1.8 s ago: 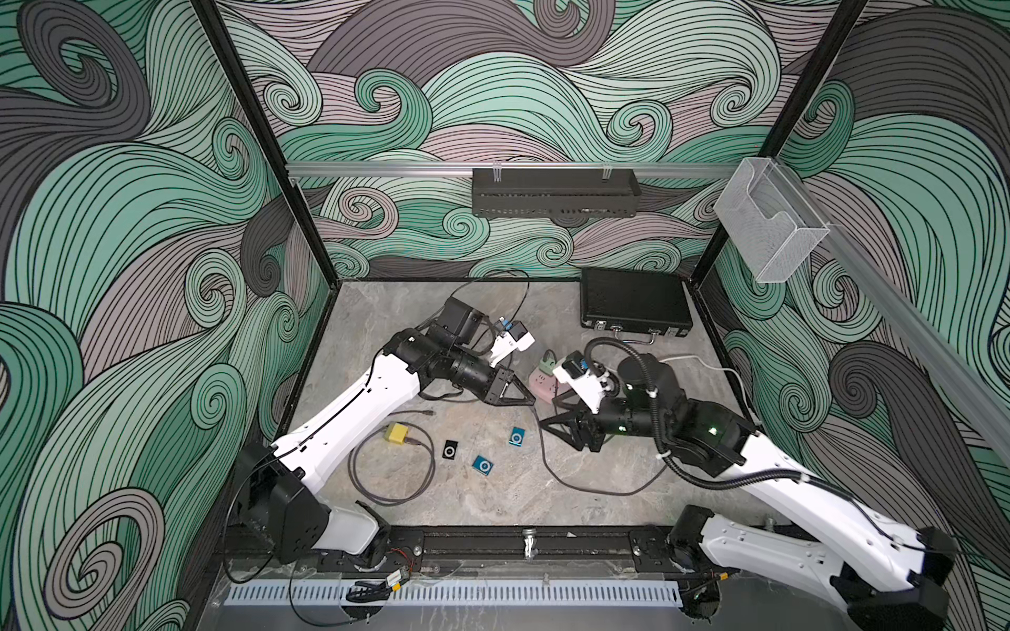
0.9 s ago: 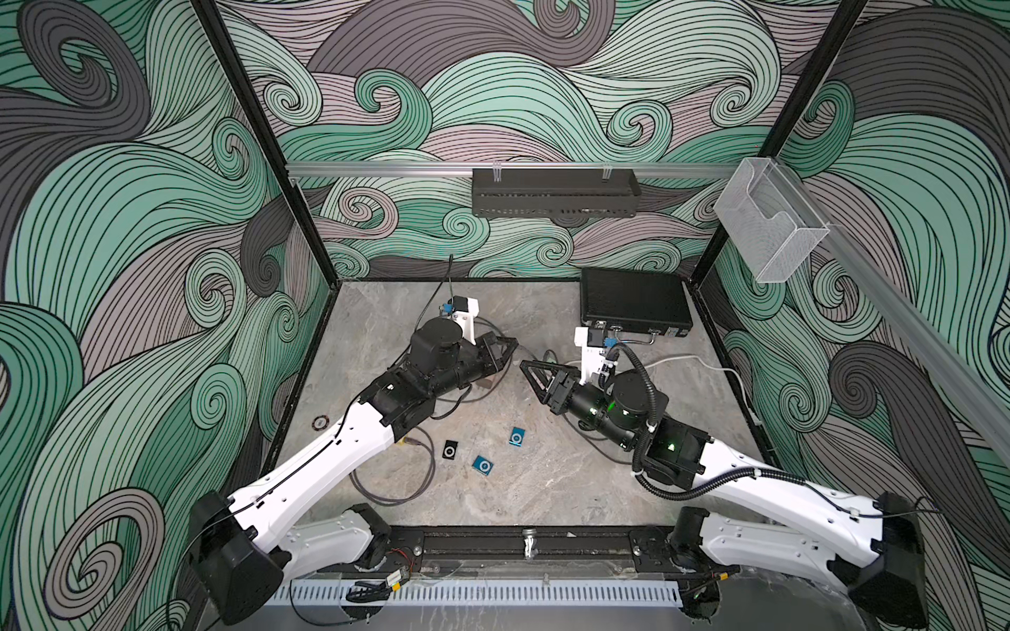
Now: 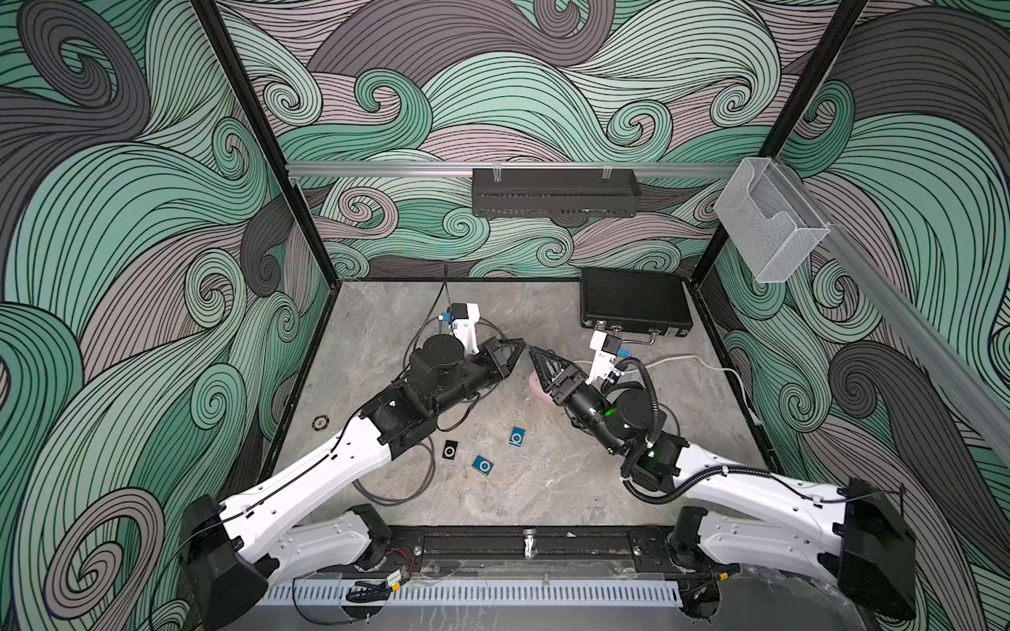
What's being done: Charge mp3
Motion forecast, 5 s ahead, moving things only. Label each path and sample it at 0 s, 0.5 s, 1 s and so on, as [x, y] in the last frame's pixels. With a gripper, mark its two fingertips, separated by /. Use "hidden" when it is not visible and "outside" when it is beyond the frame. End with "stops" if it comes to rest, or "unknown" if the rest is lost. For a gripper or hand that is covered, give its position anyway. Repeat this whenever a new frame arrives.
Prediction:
robot's left gripper: [523, 344]/[523, 344] [525, 346]/[525, 346] [520, 348]/[520, 348] [529, 350]/[529, 350] [533, 354]/[534, 354] [534, 355]/[536, 354] [496, 359]/[507, 355] [494, 410]/[507, 408] [502, 439]/[519, 441] [508, 436]/[526, 440] [502, 442]/[520, 448]
robot's right gripper: [532, 350]/[539, 354] [528, 340]/[531, 348] [544, 339]/[545, 351] [531, 347]/[531, 362] [535, 344]/[534, 350] [540, 345]/[539, 347] [579, 357]/[580, 358] [607, 377]/[609, 378] [593, 395]/[595, 396] stops

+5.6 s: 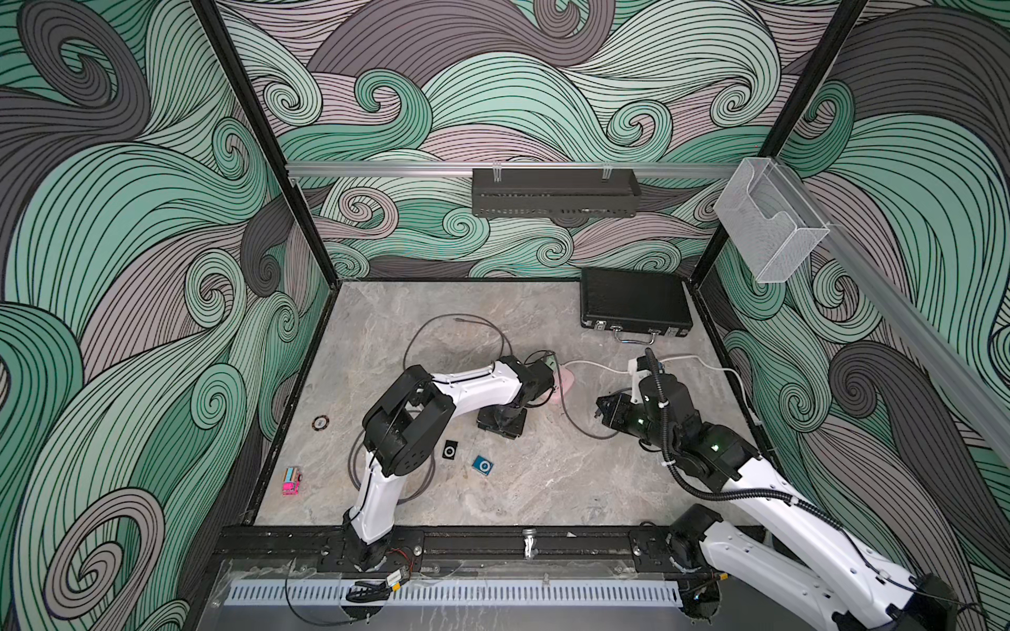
blue mp3 player: hidden [512, 426] [511, 426] [510, 426] [509, 426] [513, 429] [514, 431] [515, 431] [517, 435] [519, 404] [510, 361]
robot's left gripper: [485, 428]/[501, 434] [486, 420]/[501, 423] [499, 420]/[517, 419] [501, 424]/[517, 424] [502, 422]/[515, 422] [508, 426]/[519, 427] [511, 427]/[526, 431] [510, 429]/[522, 432] [514, 432]/[522, 434] [518, 403]/[526, 401] [509, 356]/[516, 353]
robot's right gripper: [599, 401]/[600, 402] [603, 403]/[604, 404] [600, 403]/[602, 403] [599, 402]/[601, 403] [599, 402]/[601, 403] [600, 402]/[601, 402] [601, 401]/[603, 401] [602, 401]/[604, 402] [600, 404]/[602, 404] [571, 395]/[573, 395] [549, 343]/[551, 343]

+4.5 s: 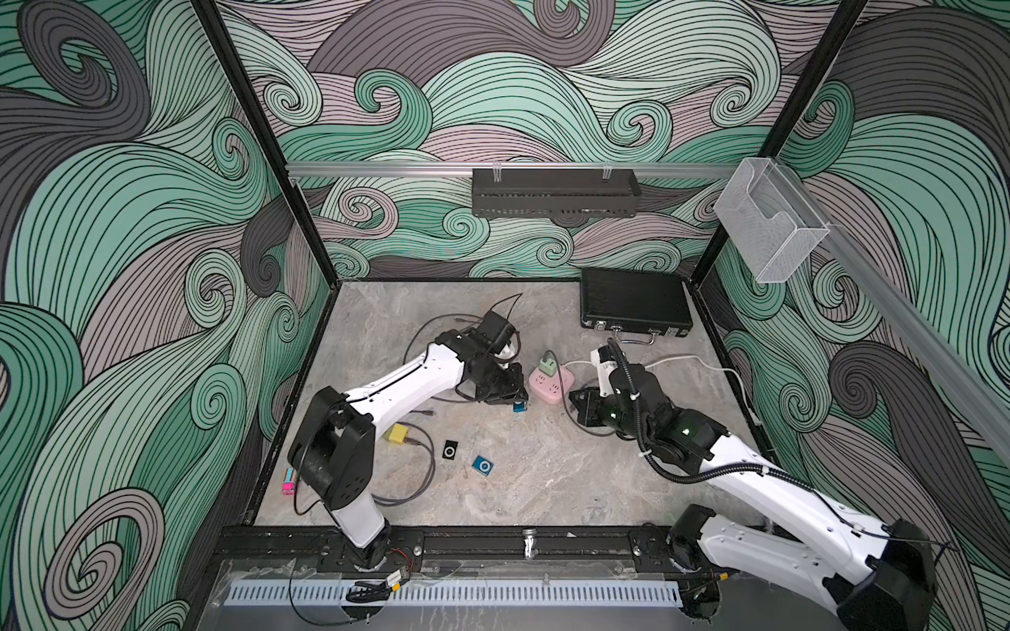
blue mp3 player: [519, 404] [510, 361] [511, 352] stops
robot's left gripper: [518, 403]/[526, 401] [509, 356]/[516, 353] [509, 347]/[515, 343] [508, 345]/[514, 341] [507, 344]/[512, 340] [508, 345]/[514, 341] [508, 344]/[514, 340] [510, 342]/[516, 338] stops
robot's right gripper: [571, 395]/[573, 395] [549, 343]/[551, 343] [526, 335]/[527, 335] [527, 331]/[529, 331] [527, 331]/[528, 331] [523, 332]/[524, 331] [522, 334]/[523, 333] [524, 334]/[525, 334] stops

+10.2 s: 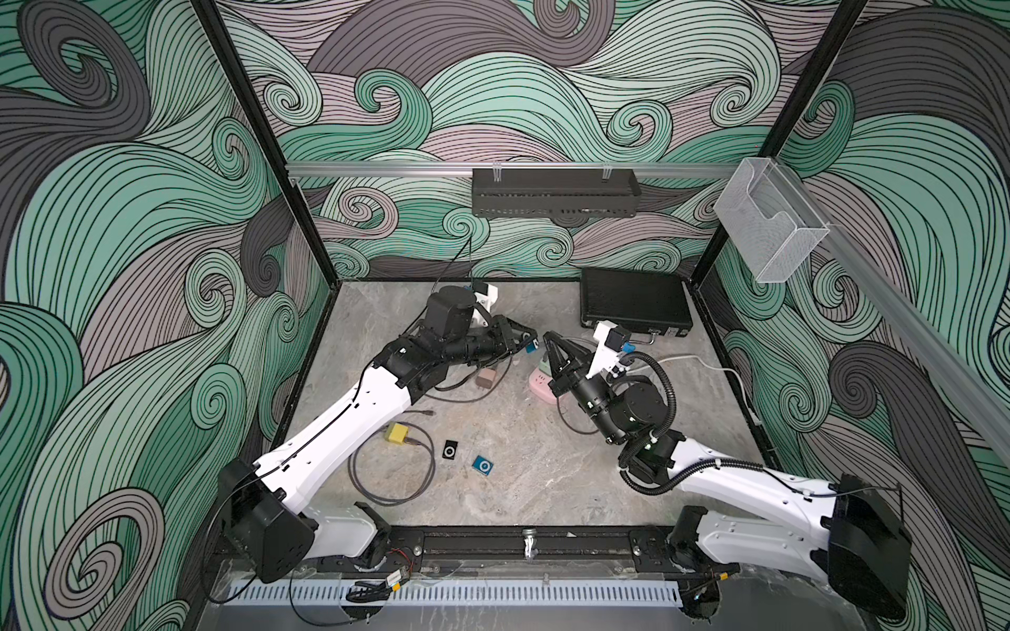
blue mp3 player: [530, 344] [541, 353] [547, 356] stops
robot's left gripper: [529, 340]/[536, 336] [539, 346]/[545, 343] [545, 350]/[551, 348] stops
robot's right gripper: [545, 336]/[546, 335] [560, 342]/[561, 342] [568, 346]/[570, 345] [559, 350]/[560, 349] [571, 342]/[572, 342] stops

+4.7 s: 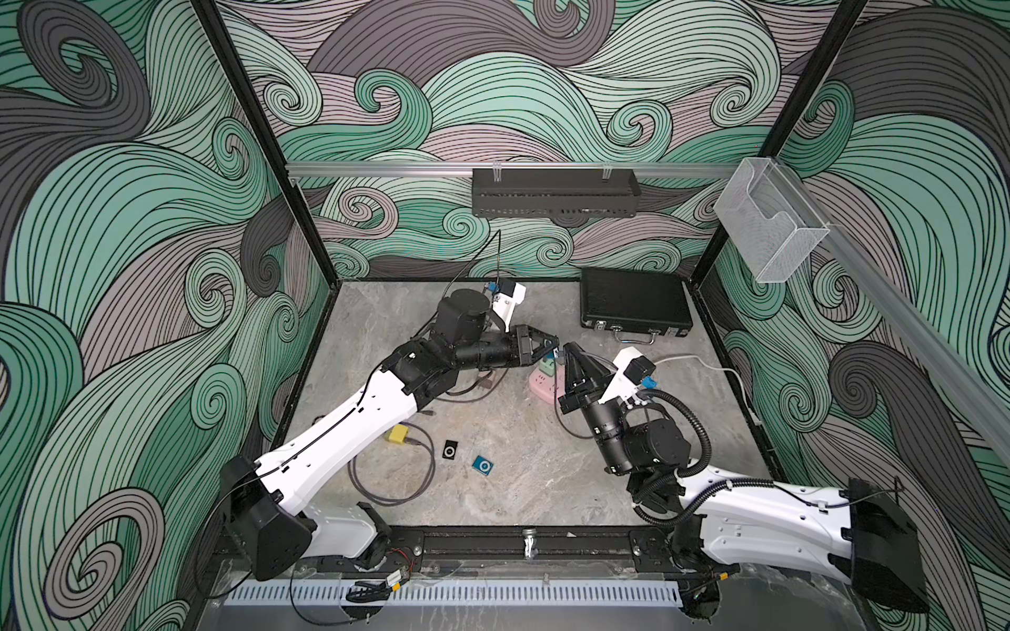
blue mp3 player: [551, 353] [551, 352] [549, 349] [547, 348] [544, 350] [542, 350] hidden hidden hidden [603, 402] [604, 401]
grey charging cable: [592, 391] [592, 391] [591, 391] [590, 391] [589, 391] [591, 391] [603, 393] [615, 396] [636, 411] [651, 418] [652, 419]
robot's left gripper: [550, 344]/[557, 343] [549, 343]/[556, 342] [547, 342]/[554, 341] [544, 339]/[551, 338] [539, 342]/[547, 341] [537, 343]/[545, 340] [533, 335]/[541, 333] [566, 338]/[574, 337] [603, 375]/[612, 376] [601, 397]/[611, 400] [609, 382]/[628, 387]
robot's right gripper: [566, 346]/[567, 345] [566, 342]/[567, 341] [563, 339]/[564, 339] [557, 338]/[559, 338] [553, 342]/[555, 341] [546, 343]/[558, 340] [558, 357]/[583, 348] [658, 362]/[684, 373] [695, 338]/[716, 360] [685, 338]/[701, 359] [674, 340]/[691, 359]

